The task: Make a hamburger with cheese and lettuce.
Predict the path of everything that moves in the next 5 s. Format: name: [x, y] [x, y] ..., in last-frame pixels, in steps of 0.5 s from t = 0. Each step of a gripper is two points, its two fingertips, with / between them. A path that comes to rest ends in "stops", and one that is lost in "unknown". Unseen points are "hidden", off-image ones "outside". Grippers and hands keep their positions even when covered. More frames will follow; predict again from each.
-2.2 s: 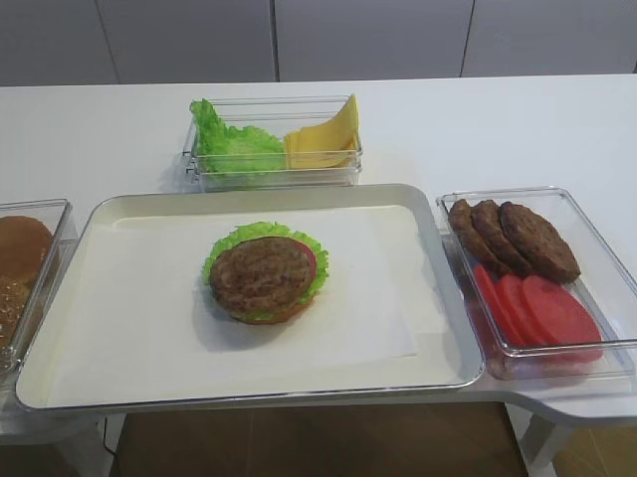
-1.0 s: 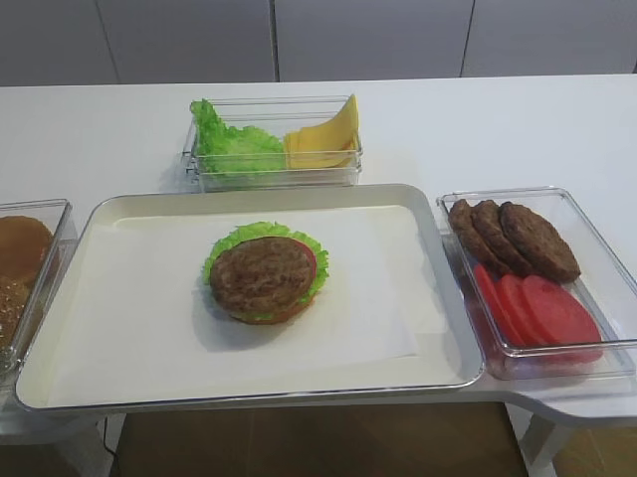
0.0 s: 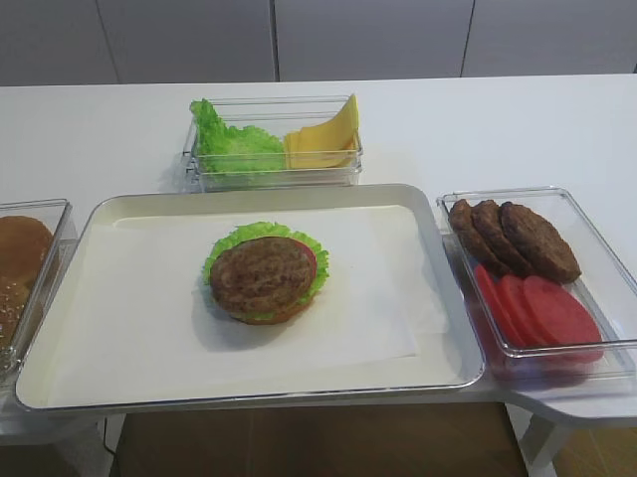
yellow cheese slice: [330, 134] [330, 134] [330, 134] [330, 134] [330, 135] [334, 134] [334, 133] [334, 132] [333, 131] [336, 124] [340, 109]
robot's right gripper: outside [537, 46]/[574, 69] [435, 27]/[463, 46] [351, 68]/[373, 80] [349, 103]/[369, 113] [353, 108]/[360, 112] [354, 105]/[355, 106] [354, 105]/[354, 105] [353, 104]/[354, 104] [352, 98]/[352, 98] [351, 76]/[351, 77]

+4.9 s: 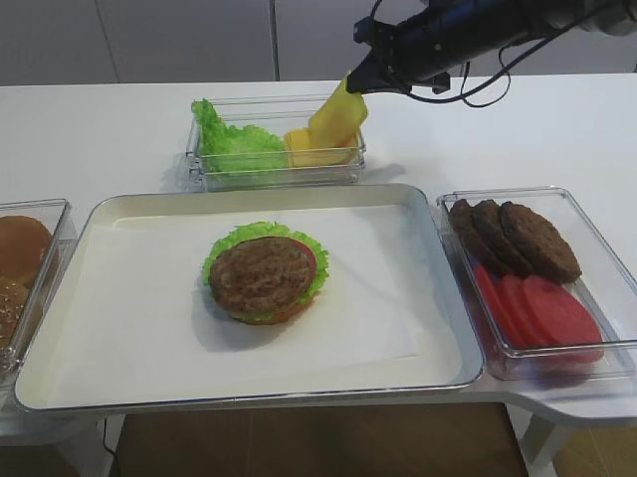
yellow cheese slice: [337, 117] [344, 81] [348, 49] [324, 78] [282, 144] [240, 210] [226, 256] [231, 261] [237, 259] [245, 268] [258, 268]
robot's right gripper: [351, 86]/[351, 86] [349, 53]/[349, 53] [351, 5]/[351, 5] outside [265, 36]/[265, 36] [195, 157]/[196, 157] [209, 209]/[209, 209] [215, 211]/[215, 211] [232, 198]/[233, 198] [253, 217]/[253, 216] [271, 222]/[271, 222]

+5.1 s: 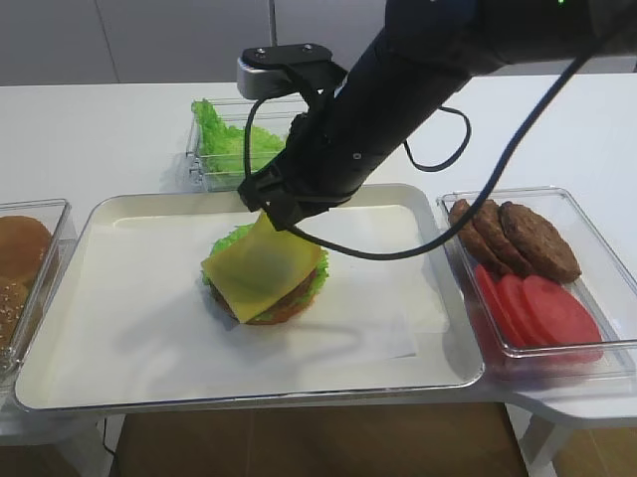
robot's right gripper: [276, 222]/[276, 222] [271, 230]/[271, 230] [273, 234]/[273, 234] [267, 236]/[288, 228] [309, 205]/[355, 188] [497, 169]/[548, 154] outside outside outside stops

